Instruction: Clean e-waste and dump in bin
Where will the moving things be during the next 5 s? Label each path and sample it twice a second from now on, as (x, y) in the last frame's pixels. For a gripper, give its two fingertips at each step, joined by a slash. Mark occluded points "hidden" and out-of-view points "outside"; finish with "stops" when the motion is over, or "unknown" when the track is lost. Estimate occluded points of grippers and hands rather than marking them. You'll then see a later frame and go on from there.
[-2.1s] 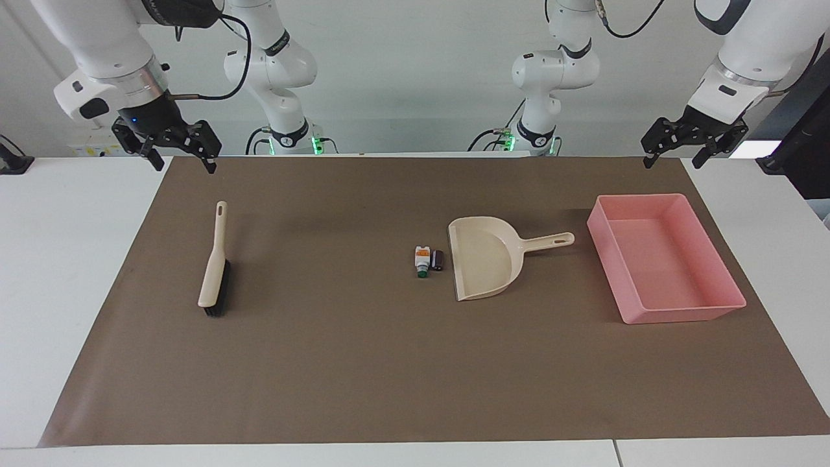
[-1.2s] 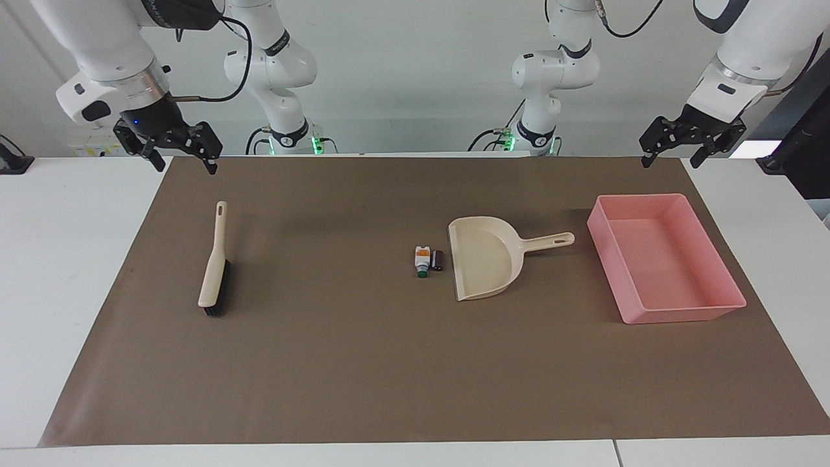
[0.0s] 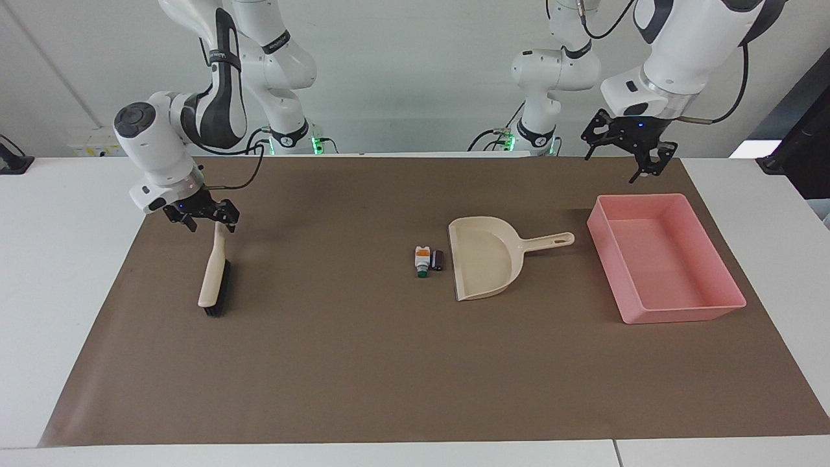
beige hand brush: (215, 266) (215, 266) (215, 266) (214, 267) (228, 264) (305, 252) (366, 240) (396, 243) (424, 242) (465, 224) (453, 215)
green push-button switch: (423, 261) (423, 261) (423, 261) (423, 261) (423, 261) (423, 261) (423, 261) (424, 260) (439, 254) (484, 233) (483, 233)
small black electronic component: (437, 261) (437, 261) (437, 261) (437, 261) (437, 261) (437, 261) (437, 261) (438, 261) (453, 260) (503, 259) (489, 255)
robot's left gripper: (589, 159)/(629, 180) (552, 190)/(577, 218) (538, 210)/(555, 238) (538, 218)/(551, 245) (537, 226)/(550, 252) (535, 227)/(546, 253) (538, 238)/(542, 247) (535, 237)/(539, 246) stops
robot's right gripper: (197, 230)/(232, 231) (206, 233)/(238, 233) (210, 234)/(236, 235) (220, 236)/(229, 236) (225, 229)/(235, 228) (295, 218)/(305, 217) (357, 206)/(366, 205) (385, 212)/(393, 212) (408, 214)/(416, 213) (454, 192)/(462, 190) (449, 180)/(457, 178)

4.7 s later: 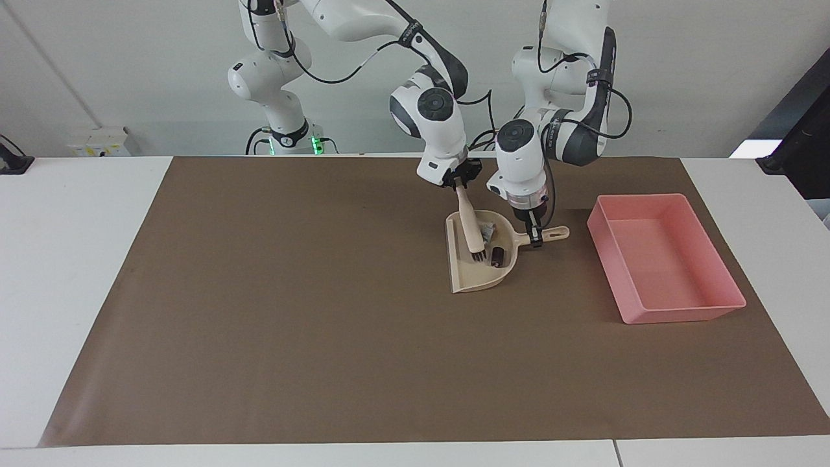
beige hand brush: (469, 221) (436, 211) (332, 236) (245, 256) (210, 264) (210, 260) stops
beige dustpan: (488, 248) (484, 245) (483, 247) (506, 243) (577, 233) (649, 228) (696, 225) (715, 232) (725, 242) stops
green push-button switch: (486, 232) (481, 234) (480, 235) (506, 231) (578, 222) (650, 216) (699, 210) (705, 218) (695, 234) (643, 261) (643, 261)
small black electronic component: (498, 257) (483, 254) (492, 259) (522, 258) (593, 250) (670, 241) (723, 232) (704, 243) (663, 262) hidden hidden
robot's left gripper: (535, 235)/(537, 245) (531, 236)/(532, 245) (517, 240)/(519, 250) (545, 243)/(549, 253) (626, 229)/(633, 240) (715, 212)/(724, 222) (761, 198)/(770, 209) (787, 205)/(797, 215) (791, 203)/(801, 213) (796, 197)/(805, 207) (798, 199)/(806, 210)
robot's right gripper: (456, 189)/(464, 187) (423, 177)/(432, 175) (326, 191)/(337, 190) (239, 219)/(250, 219) (215, 231)/(224, 231) (212, 226)/(222, 226) (210, 225)/(219, 225) (204, 223)/(229, 222) (180, 228)/(220, 226) (146, 189)/(194, 193) (142, 172)/(189, 179)

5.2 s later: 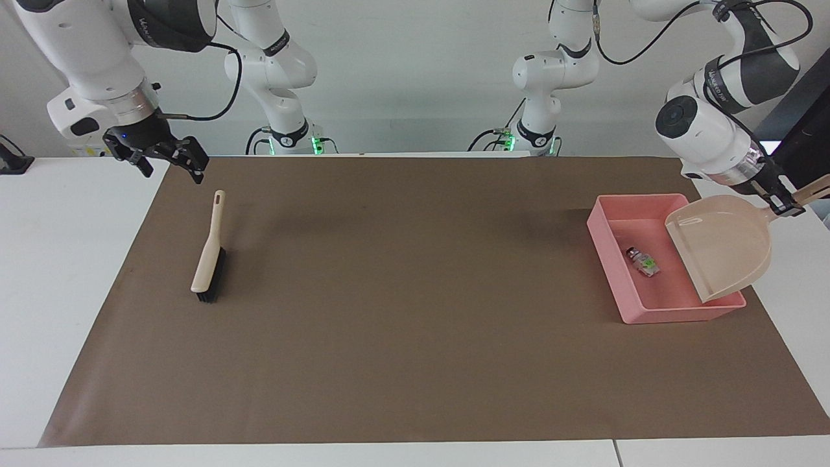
beige dustpan: (726, 244) (730, 238) (669, 234) (576, 232) (502, 237) (496, 250) (486, 256) stops
robot's left gripper: (793, 198)/(801, 209) (800, 193)/(809, 203) (750, 201)/(760, 211) (634, 218)/(639, 229) (552, 226)/(554, 236) (549, 239)/(551, 249) (534, 244)/(536, 254) (532, 250)/(534, 260) (539, 230)/(546, 260) (561, 214)/(578, 244) (613, 208)/(643, 234)
robot's right gripper: (150, 173)/(197, 180) (153, 171)/(200, 178) (165, 170)/(210, 177) (166, 165)/(213, 172) (165, 162)/(211, 168) (166, 164)/(214, 170) (171, 165)/(219, 170) (163, 164)/(212, 170) (171, 162)/(220, 165) stops

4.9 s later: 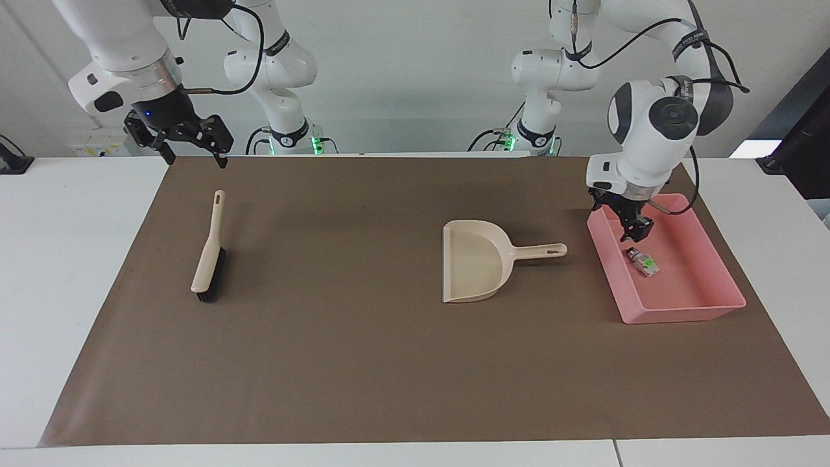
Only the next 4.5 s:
robot's left gripper: (599, 209)/(625, 237) (622, 202)/(664, 213) (622, 169)/(664, 172) (653, 149)/(696, 151) (638, 148)/(685, 148) stops

